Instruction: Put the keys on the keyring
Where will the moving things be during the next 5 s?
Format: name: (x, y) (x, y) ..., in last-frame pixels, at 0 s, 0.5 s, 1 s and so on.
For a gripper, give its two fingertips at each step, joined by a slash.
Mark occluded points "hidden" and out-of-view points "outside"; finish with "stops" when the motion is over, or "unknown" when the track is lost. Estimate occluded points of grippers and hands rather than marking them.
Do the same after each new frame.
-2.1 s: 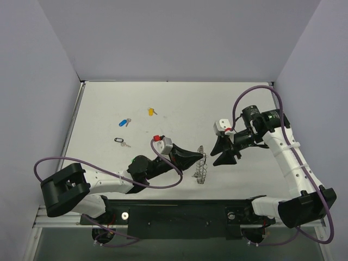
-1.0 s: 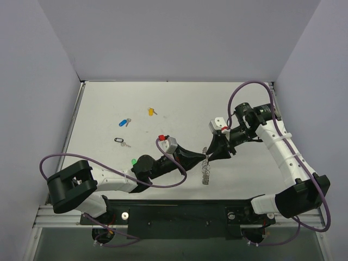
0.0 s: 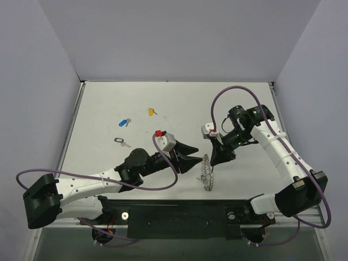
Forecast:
metal keyring disc with wire loops: (207, 172) (210, 173) (210, 173) (210, 173) (209, 173) (209, 173) (209, 173) (209, 174) (200, 176) (202, 169) (203, 167)
robot's left gripper: (198, 150)/(202, 158) (207, 160)/(210, 167) (210, 162)/(212, 166) (211, 164)/(211, 164) (212, 163)/(212, 165) (212, 163)/(213, 164) (212, 163)/(213, 165) (212, 165)/(212, 165) (204, 165)/(204, 165) (205, 160)/(205, 160) (205, 158)/(205, 158)
robot's right gripper: (211, 165)/(211, 163) (213, 166)/(213, 164) (213, 166)/(213, 164) (213, 166)/(213, 164) (213, 166)/(213, 164) (213, 166)/(213, 165) (213, 166)/(213, 165) (214, 166)/(213, 165) (215, 168)/(213, 159) (210, 163)/(207, 155) (209, 162)/(206, 154)

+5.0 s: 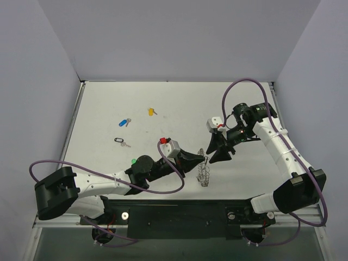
robot's right gripper: (209, 162)/(206, 154) (209, 161)/(207, 154) (208, 159)/(207, 155) (208, 158)/(207, 157) (207, 159)/(207, 157) (207, 163)/(206, 161) (208, 163)/(207, 161) (209, 163)/(208, 161) (209, 163)/(209, 161) (211, 165)/(209, 157) (209, 167)/(206, 160)

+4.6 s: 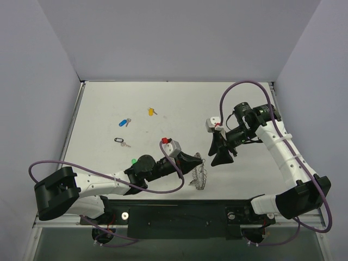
metal keyring disc with wire loops: (199, 171) (201, 172) (202, 172) (202, 171) (203, 171) (206, 169) (221, 158) (235, 147) (247, 135) (247, 126) (245, 127)
robot's left gripper: (202, 160)/(202, 160) (203, 162)/(203, 162) (203, 162)/(203, 162) (204, 161)/(204, 161) (204, 161)/(204, 161) (196, 152)/(201, 160) (165, 139)/(175, 146) (148, 145)/(160, 153) (146, 145)/(158, 154) stops
robot's right gripper: (211, 165)/(208, 156) (208, 167)/(206, 161) (207, 167)/(205, 162) (205, 165)/(204, 162) (205, 164)/(204, 162) (209, 161)/(209, 160) (228, 150)/(229, 149) (250, 133)/(251, 132) (253, 125)/(254, 125) (250, 113)/(252, 112) (245, 111)/(247, 110)

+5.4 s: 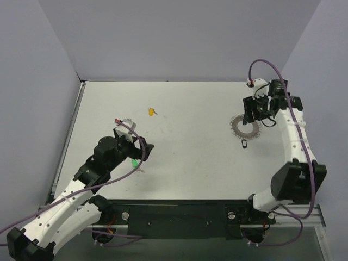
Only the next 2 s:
robot's left gripper: (137, 139)/(153, 145) (121, 127)/(136, 127) (117, 133)/(133, 134) (116, 135)/(132, 136) (115, 137)/(131, 138)
robot's right gripper: (245, 119)/(255, 116) (260, 127)/(281, 129) (266, 125)/(287, 133) stops

